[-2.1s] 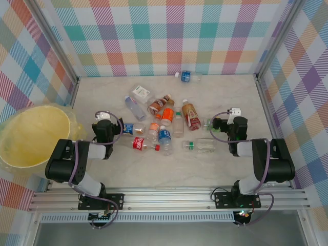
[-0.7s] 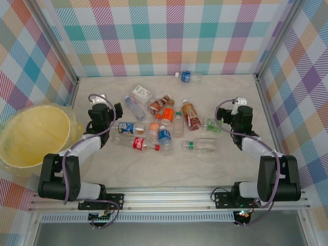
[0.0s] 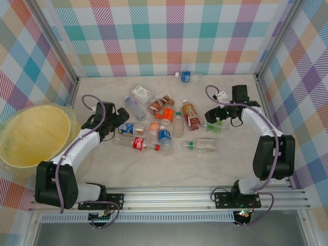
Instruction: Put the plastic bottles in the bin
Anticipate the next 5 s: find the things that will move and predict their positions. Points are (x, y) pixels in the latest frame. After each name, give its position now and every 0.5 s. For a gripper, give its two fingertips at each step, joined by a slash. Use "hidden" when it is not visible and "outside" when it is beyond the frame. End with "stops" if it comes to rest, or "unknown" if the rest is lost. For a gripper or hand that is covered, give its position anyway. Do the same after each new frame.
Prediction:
green-label plastic bottle: (215, 125) (215, 125) (214, 122) (212, 119) (210, 116) (198, 116) (191, 114) (190, 112) hidden hidden (59, 95)
robot's left gripper: (110, 125)/(124, 115) (110, 125)/(122, 113) (108, 126)/(119, 113) (116, 127)/(127, 115) (140, 123)/(154, 117) (174, 120)/(188, 124) (185, 121)/(198, 126) (187, 119)/(196, 122) (175, 118)/(185, 121) (133, 105)/(145, 106) (62, 105)/(76, 99)
robot's right gripper: (207, 116)/(221, 109) (205, 129)/(213, 117) (207, 126)/(212, 117) (211, 113)/(217, 109) (206, 103)/(214, 105) (193, 109)/(198, 114) (188, 108)/(192, 114) (187, 104)/(194, 113) (197, 97)/(207, 109) (203, 111)/(217, 121) (203, 109)/(217, 118)

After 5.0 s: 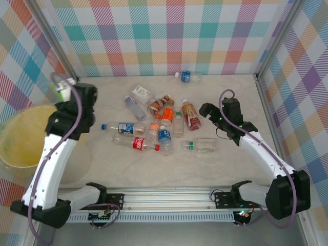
red and gold tea bottle: (191, 115) (191, 115) (191, 115) (191, 115) (191, 115) (191, 115) (191, 115) (191, 115) (190, 113) (189, 101) (180, 103)
robot's left gripper: (63, 104)/(77, 99) (43, 131)/(58, 120) (42, 133)/(62, 117) (51, 119)/(69, 102) (104, 104)/(125, 95) (125, 112)/(144, 104) (126, 121)/(144, 113) (125, 122)/(142, 113) (127, 122)/(144, 113) (151, 116)/(166, 108) (162, 107)/(175, 101)
robot's right gripper: (203, 109)/(217, 118) (204, 103)/(220, 109) (208, 103)/(226, 109) (203, 107)/(221, 108) (203, 107)/(220, 107) (203, 106)/(220, 109) (189, 116)/(203, 118) (187, 122)/(201, 121) (188, 122)/(200, 121) (188, 113)/(199, 111) (179, 114)/(187, 111)

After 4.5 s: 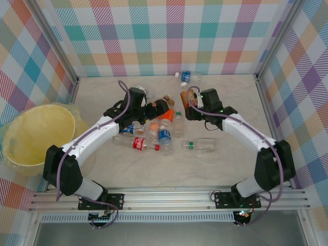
red and gold tea bottle: (189, 101) (180, 103) (171, 104) (161, 106) (113, 101) hidden hidden hidden (54, 141) (54, 143) (54, 146)
robot's left gripper: (152, 115)/(166, 108) (162, 107)/(175, 101) (164, 104)/(178, 99) (159, 103)/(168, 99) (101, 91)/(114, 86) (45, 99)/(63, 91) (29, 126)/(44, 115) (35, 131)/(57, 115) (42, 126)/(64, 111) (46, 124)/(67, 109) (58, 109)/(78, 94)
robot's right gripper: (188, 112)/(198, 111) (179, 114)/(187, 111) (174, 117)/(181, 114) (172, 116)/(184, 110) (188, 101)/(205, 100) (196, 101)/(213, 103) (195, 99)/(213, 101) (188, 103)/(204, 105) (180, 106)/(193, 107) (179, 105)/(192, 106) (177, 82)/(190, 81)

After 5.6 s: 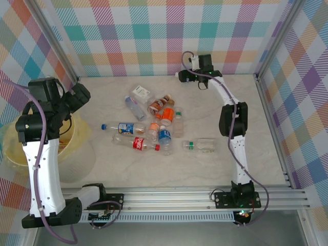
small blue-label bottle with white cap: (189, 76) (189, 77) (188, 76) (187, 77) (192, 77) (203, 75) (190, 93) (179, 99) (176, 100) (171, 101) (158, 101)
robot's left gripper: (63, 106)/(82, 92) (62, 107)/(82, 92) (64, 106)/(82, 91) (67, 106)/(86, 92) (90, 99)/(109, 89) (123, 102)/(140, 96) (167, 104)/(180, 100) (172, 105)/(185, 97) (178, 100)/(185, 94) (172, 102)/(180, 96) (159, 101)/(167, 95)
robot's right gripper: (181, 75)/(195, 72) (187, 81)/(200, 75) (189, 85)/(200, 76) (187, 84)/(194, 77) (192, 84)/(200, 79) (201, 85)/(211, 82) (191, 102)/(197, 102) (183, 109)/(187, 109) (179, 110)/(184, 110) (180, 112)/(190, 111) (191, 108)/(205, 109)

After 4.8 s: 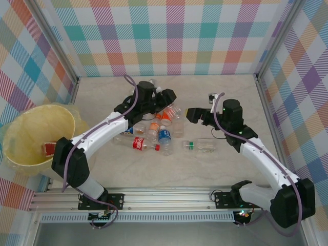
small blue-label bottle with white cap: (167, 101) (144, 100) (115, 98) hidden hidden hidden hidden hidden hidden hidden hidden
robot's left gripper: (166, 102)/(174, 96) (140, 96)/(150, 91) (103, 91)/(116, 86) (54, 96)/(69, 88) (26, 129)/(36, 117) (27, 143)/(38, 124) (45, 127)/(61, 108) (82, 109)/(100, 97) (87, 108)/(106, 99) (91, 107)/(111, 99) (95, 107)/(114, 98)
robot's right gripper: (186, 111)/(199, 111) (197, 108)/(212, 112) (198, 109)/(214, 115) (199, 104)/(214, 110) (197, 102)/(212, 109) (197, 103)/(212, 108) (200, 118)/(217, 124) (207, 130)/(219, 145) (206, 132)/(211, 150) (208, 136)/(211, 152) (209, 136)/(210, 147)

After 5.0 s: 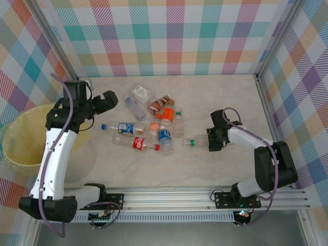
clear bottle with green neck band: (201, 141) (204, 132) (196, 117) (188, 105) (179, 106) (176, 104) (162, 104) (126, 102) (86, 100) (61, 98) hidden
robot's left gripper: (95, 107)/(113, 98) (115, 103)/(131, 98) (145, 108)/(160, 109) (164, 113)/(178, 120) (174, 105)/(187, 113) (180, 104)/(188, 109) (166, 106)/(175, 110) (135, 91)/(146, 92) (90, 87)/(105, 85) (43, 113)/(57, 106) (17, 143)/(30, 134)
robot's right gripper: (209, 136)/(210, 147) (209, 122)/(213, 131) (201, 103)/(206, 110) (189, 94)/(194, 99) (180, 96)/(185, 101) (178, 96)/(184, 103) (186, 88)/(195, 98) (192, 95)/(204, 101) (189, 97)/(202, 103) (184, 92)/(197, 98) (179, 89)/(191, 96)

